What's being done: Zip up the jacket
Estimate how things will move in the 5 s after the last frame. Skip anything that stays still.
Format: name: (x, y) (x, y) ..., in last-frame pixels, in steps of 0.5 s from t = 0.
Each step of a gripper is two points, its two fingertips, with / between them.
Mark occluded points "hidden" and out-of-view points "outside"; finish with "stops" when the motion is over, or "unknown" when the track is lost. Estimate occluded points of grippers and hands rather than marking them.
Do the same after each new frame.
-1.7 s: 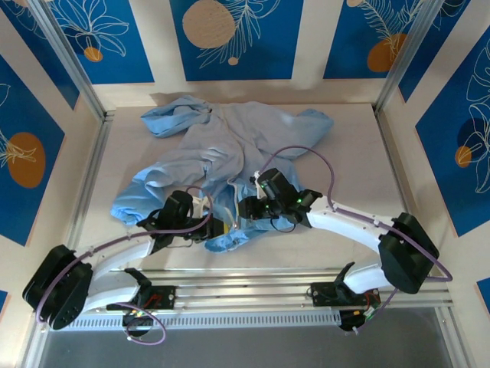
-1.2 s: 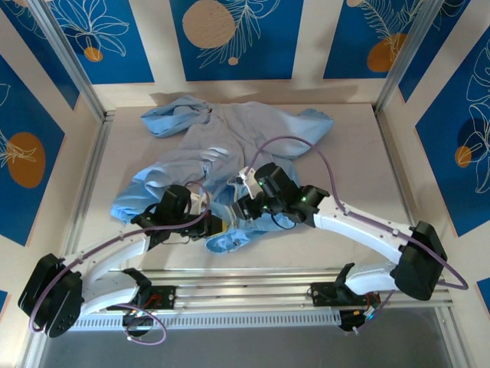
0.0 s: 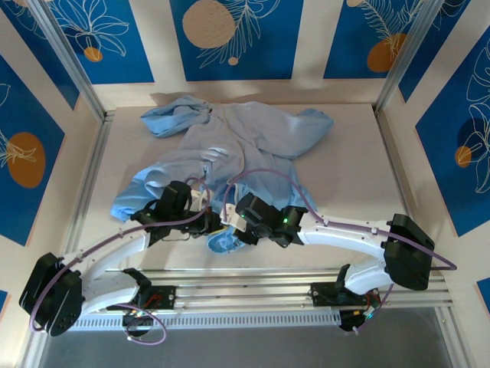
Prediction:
robot's left gripper: (226, 226)/(227, 226) (226, 225)/(227, 225) (226, 227)/(226, 227) (223, 232)/(224, 232) (223, 242)/(223, 242) (224, 244)/(224, 244) (223, 242)/(223, 242) (223, 237)/(223, 237) (218, 237)/(218, 237) (204, 226)/(216, 225) (206, 237)/(215, 236)
robot's right gripper: (237, 230)/(239, 222) (239, 225)/(240, 222) (238, 226)/(240, 221) (237, 228)/(237, 227) (234, 227)/(241, 216) (231, 211)/(244, 206) (234, 211)/(234, 211) (232, 198)/(233, 198) (234, 198)/(234, 198) stops

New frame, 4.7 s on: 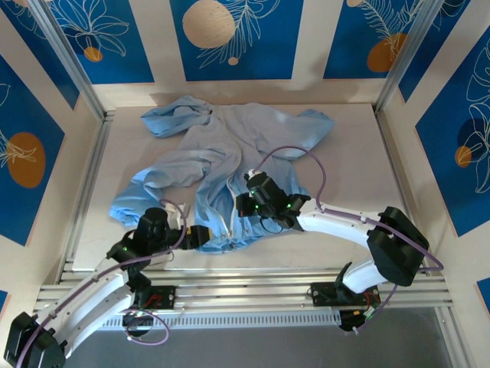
robot's left gripper: (201, 233)/(212, 233) (210, 236)/(219, 234) (215, 233)/(223, 231) (214, 231)/(224, 227) (220, 234)/(228, 232) (220, 230)/(224, 229) (220, 225)/(220, 225) (219, 230)/(219, 230) (217, 229)/(217, 229) stops
robot's right gripper: (238, 201)/(239, 201) (236, 203)/(236, 203) (237, 204)/(238, 204) (239, 200)/(239, 200) (239, 198)/(239, 198) (236, 200)/(237, 201) (235, 200)/(236, 200) (235, 198)/(235, 199) (238, 192)/(248, 192) (229, 231)/(236, 218) (227, 251)/(231, 236)

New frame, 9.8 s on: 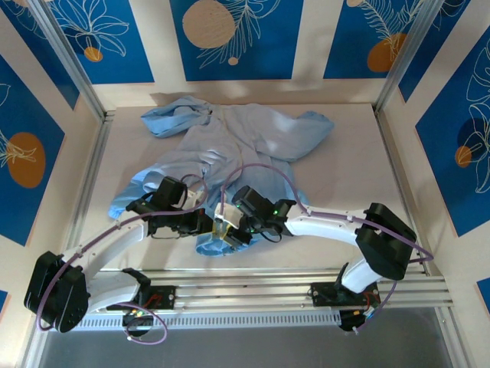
robot's left gripper: (214, 229)/(214, 229) (214, 230)/(214, 230) (204, 231)/(213, 229) (208, 238)/(216, 235) (212, 235)/(214, 234) (212, 237)/(212, 237) (213, 238)/(214, 238) (213, 236)/(213, 236) (201, 236)/(209, 233) (202, 240)/(210, 234) (208, 235)/(214, 227)
robot's right gripper: (226, 237)/(229, 230) (223, 235)/(223, 234) (221, 232)/(222, 232) (222, 234)/(222, 233) (221, 235)/(222, 235) (222, 234)/(222, 233) (223, 234)/(223, 234) (223, 230)/(223, 229) (218, 230)/(218, 229) stops

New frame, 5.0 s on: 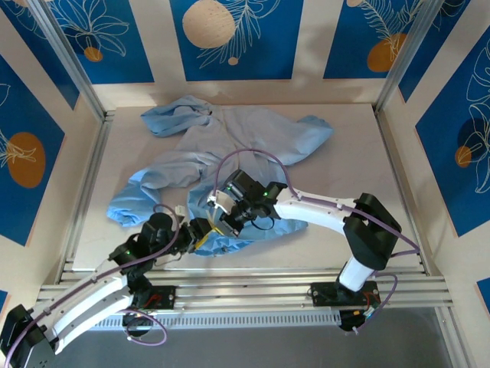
robot's left gripper: (208, 235)/(214, 227) (208, 230)/(211, 224) (209, 227)/(209, 227) (208, 233)/(208, 233) (207, 236)/(207, 236) (203, 237)/(206, 234) (201, 237)/(204, 231) (204, 230)/(205, 230) (206, 236)/(206, 236) (202, 242)/(202, 242) (204, 215)/(204, 215)
robot's right gripper: (218, 229)/(218, 229) (216, 229)/(216, 228) (215, 229)/(215, 229) (215, 233)/(215, 232) (214, 232)/(214, 232) (213, 233)/(213, 233) (213, 234)/(213, 234) (215, 232)/(215, 232) (214, 238)/(215, 238) (212, 238)/(213, 238) (212, 214)/(213, 213)

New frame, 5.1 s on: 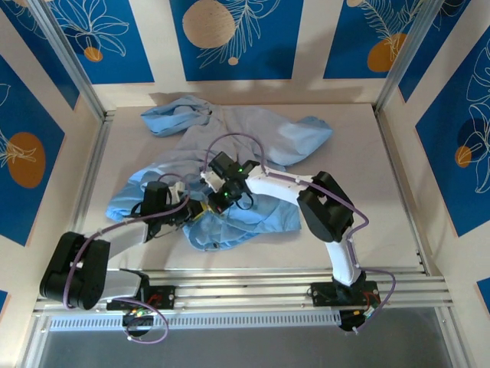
robot's left gripper: (205, 209)/(205, 209) (192, 215)/(197, 211) (192, 229)/(197, 223) (196, 223)/(199, 217) (197, 218)/(198, 214) (197, 217)/(197, 217) (199, 222)/(199, 222) (197, 229)/(198, 229) (200, 235)/(200, 235) (203, 238)/(203, 238) (206, 234)/(207, 234)
robot's right gripper: (213, 209)/(213, 209) (207, 218)/(208, 218) (206, 222)/(207, 222) (206, 221)/(206, 221) (206, 221)/(206, 221) (203, 222)/(204, 222) (207, 223)/(207, 223) (205, 227)/(207, 227) (219, 209)/(231, 207) (213, 212)/(219, 212) (229, 204)/(229, 204)

